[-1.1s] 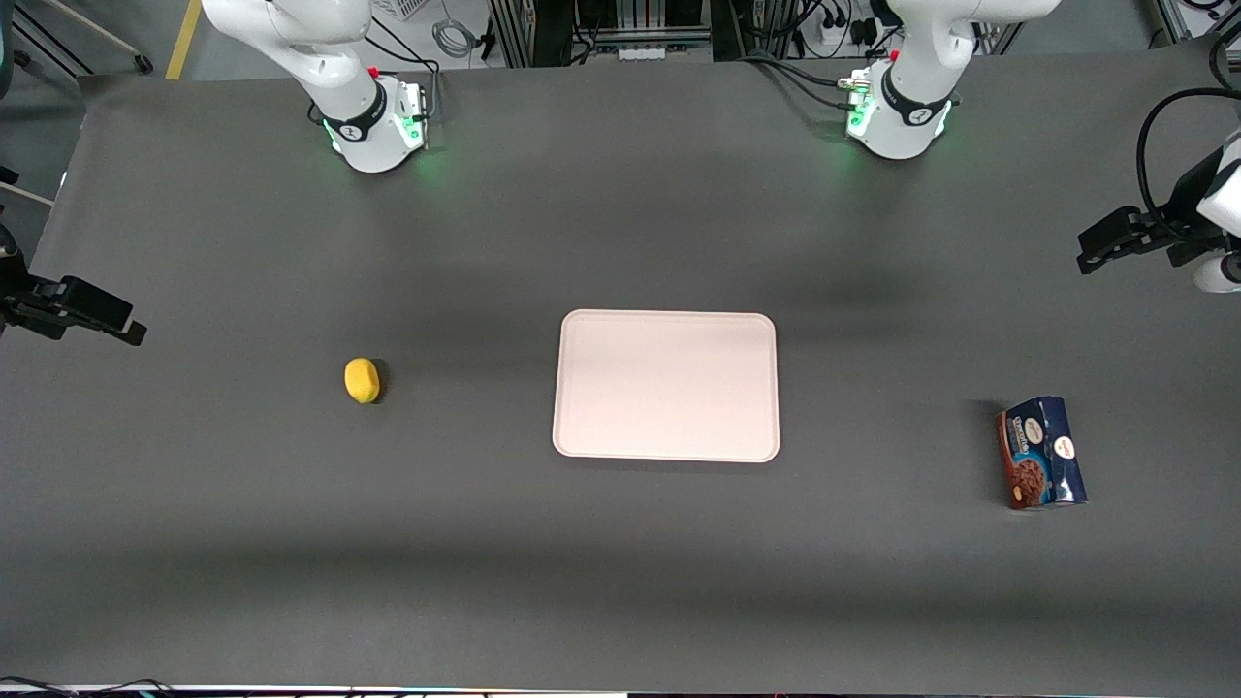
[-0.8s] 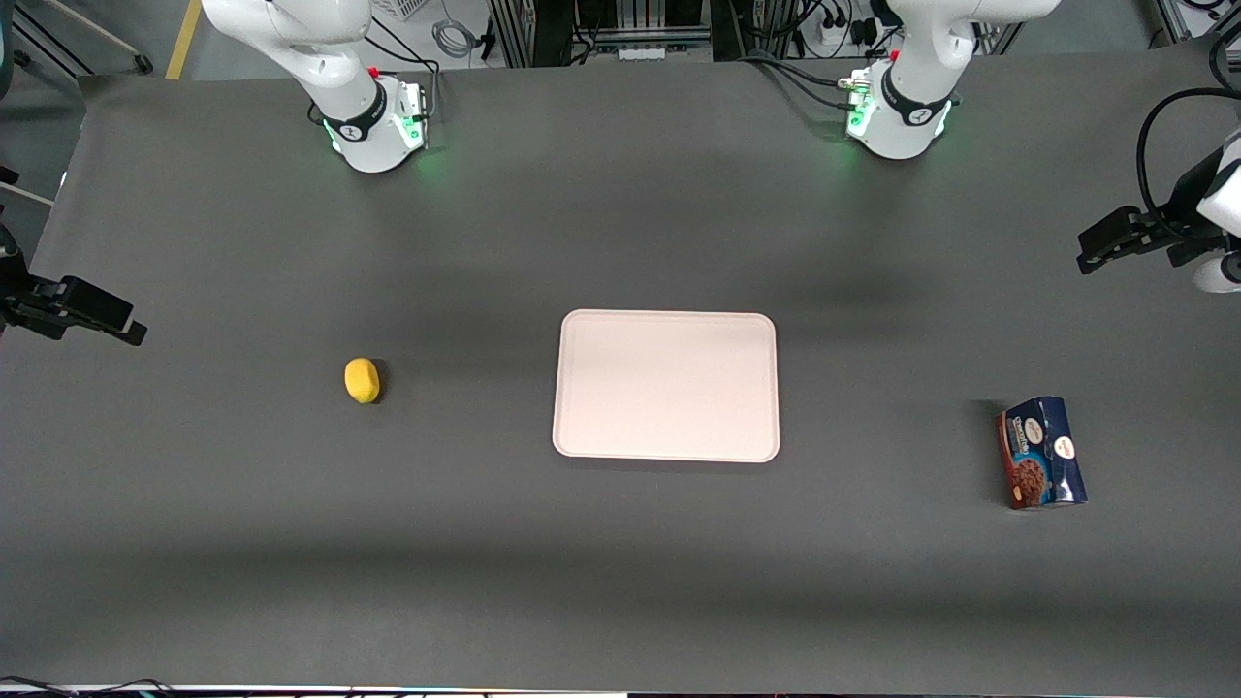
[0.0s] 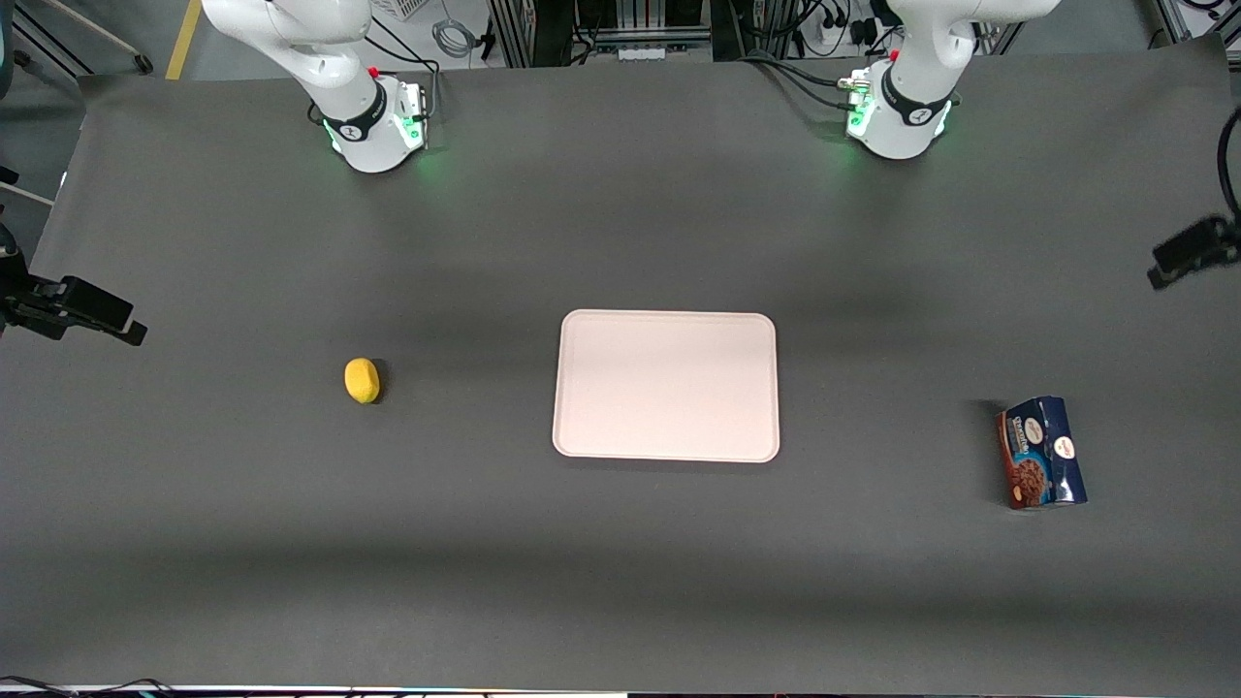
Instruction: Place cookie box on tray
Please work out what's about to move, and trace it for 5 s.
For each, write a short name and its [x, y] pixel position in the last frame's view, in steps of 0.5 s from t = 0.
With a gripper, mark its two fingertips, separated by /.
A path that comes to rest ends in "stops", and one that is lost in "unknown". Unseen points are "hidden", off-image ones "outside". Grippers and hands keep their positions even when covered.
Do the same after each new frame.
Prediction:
blue cookie box: [1041, 452] [1041, 452] [1041, 452] [1041, 454] [1059, 457] [1016, 429] [842, 361] [772, 382] hidden [756, 392] [756, 392]
right gripper: [1152, 281]/[1156, 254] [1096, 419]/[1096, 407] [1037, 467]/[1041, 454] [1030, 466]/[1033, 450] [1058, 462]/[1058, 449] [1015, 432]/[1020, 422] [832, 363]/[852, 358] [759, 380]/[785, 377] [743, 389]/[775, 387] [772, 373]/[810, 372] [884, 322]/[909, 312]

